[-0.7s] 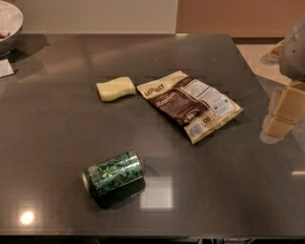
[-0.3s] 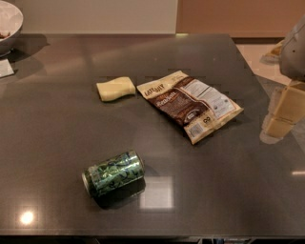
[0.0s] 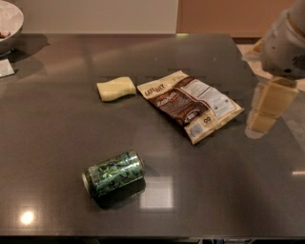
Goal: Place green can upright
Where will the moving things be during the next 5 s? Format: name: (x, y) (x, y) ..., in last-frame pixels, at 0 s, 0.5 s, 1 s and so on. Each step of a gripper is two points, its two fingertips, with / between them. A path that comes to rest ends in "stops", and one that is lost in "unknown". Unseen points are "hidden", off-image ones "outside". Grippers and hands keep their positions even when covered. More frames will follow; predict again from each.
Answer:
robot gripper: (253, 135)/(244, 57) (229, 137)/(212, 63) (206, 145)/(183, 72) (183, 156)/(155, 84) (161, 167)/(128, 96) (148, 181)/(115, 110) (136, 196)/(105, 126) (125, 208)/(97, 138) (120, 213)/(95, 144) (115, 211)/(96, 152) (110, 195)/(101, 167)

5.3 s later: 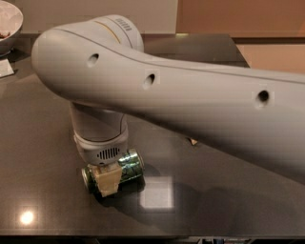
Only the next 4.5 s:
green can: (113, 171) (113, 158) (112, 140) (111, 135) (113, 135) (116, 137) (119, 138) (121, 139) (122, 140) (123, 140)
robot gripper: (110, 194)/(101, 165) (109, 178)/(100, 150) (106, 157)/(96, 130) (101, 151)/(95, 124) (101, 148)/(99, 120) (104, 147)/(107, 118) (107, 147)/(112, 118) (111, 148)/(116, 118) (113, 148)/(120, 120) (114, 149)/(121, 121)

